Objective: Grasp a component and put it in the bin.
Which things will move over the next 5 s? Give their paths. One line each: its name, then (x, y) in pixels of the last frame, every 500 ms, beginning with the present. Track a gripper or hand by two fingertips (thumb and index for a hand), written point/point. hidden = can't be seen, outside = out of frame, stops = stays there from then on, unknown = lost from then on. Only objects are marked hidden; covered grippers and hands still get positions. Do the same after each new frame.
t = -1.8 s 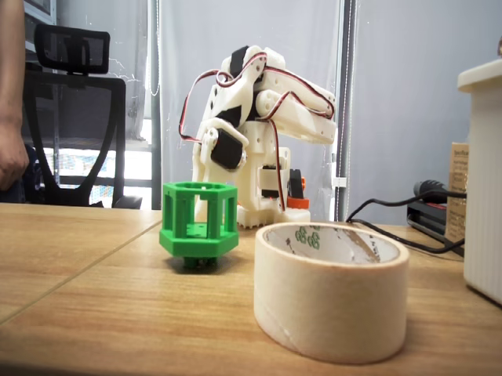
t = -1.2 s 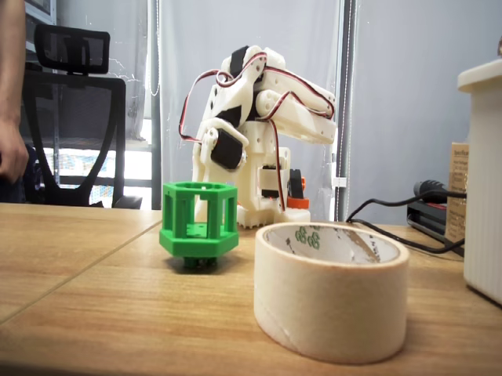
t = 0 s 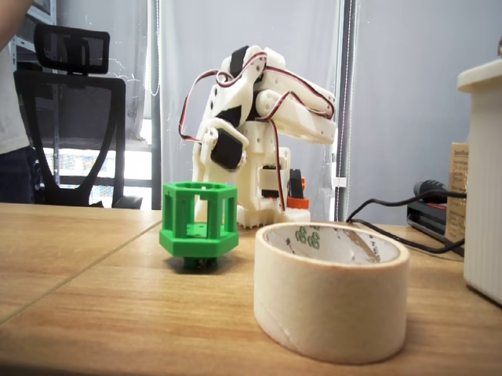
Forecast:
white robot gripper: (194, 228)/(198, 231) (172, 163)/(174, 165) (184, 144)/(196, 143) (186, 157)/(201, 157) (188, 169)/(206, 171) (191, 184)/(211, 186) (191, 184)/(211, 186) (187, 181)/(208, 183) (176, 173)/(197, 178) (184, 195)/(207, 200) (187, 219)/(211, 222)

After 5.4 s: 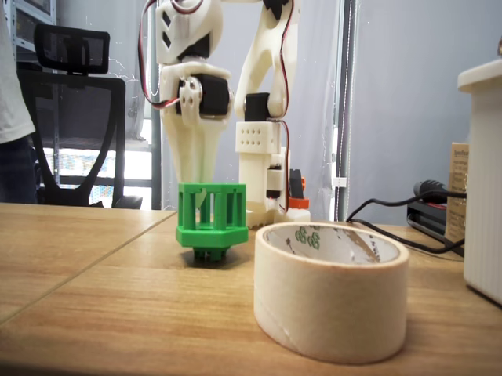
green hexagonal plastic component: (212, 220) (177, 208) (195, 188) (230, 112) (267, 115) (322, 122) (329, 139) (325, 166) (325, 206) (325, 245) (325, 245)
white robot gripper: (187, 219)/(196, 219) (167, 172)/(176, 176) (197, 146)/(208, 153) (230, 65)/(242, 70) (267, 65)/(282, 68) (316, 71)/(333, 71) (324, 88)/(341, 87) (321, 103)/(343, 101) (319, 108)/(352, 106) (317, 113)/(361, 110) outside

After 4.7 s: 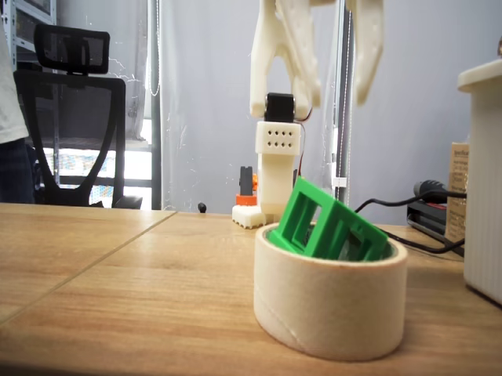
white robot gripper: (316, 107)/(360, 105) outside (136, 30)/(140, 33) (150, 85)/(154, 88) (168, 143)/(171, 146) (175, 172)/(178, 174) (178, 192)/(181, 195) (181, 212)/(184, 215) (184, 219)/(187, 222) (186, 225)/(190, 228) (187, 228)/(191, 231)

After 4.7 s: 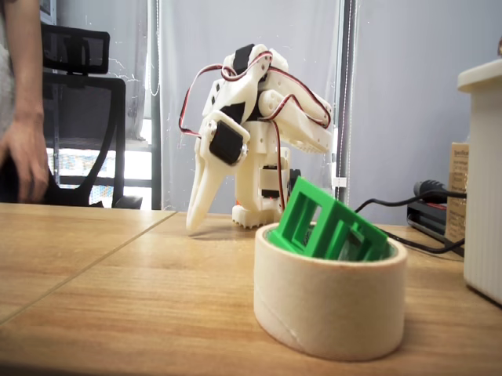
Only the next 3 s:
human hand: (0, 169)/(22, 202) (4, 178)/(24, 203) (8, 187)/(26, 204) (12, 193)/(28, 204) stops

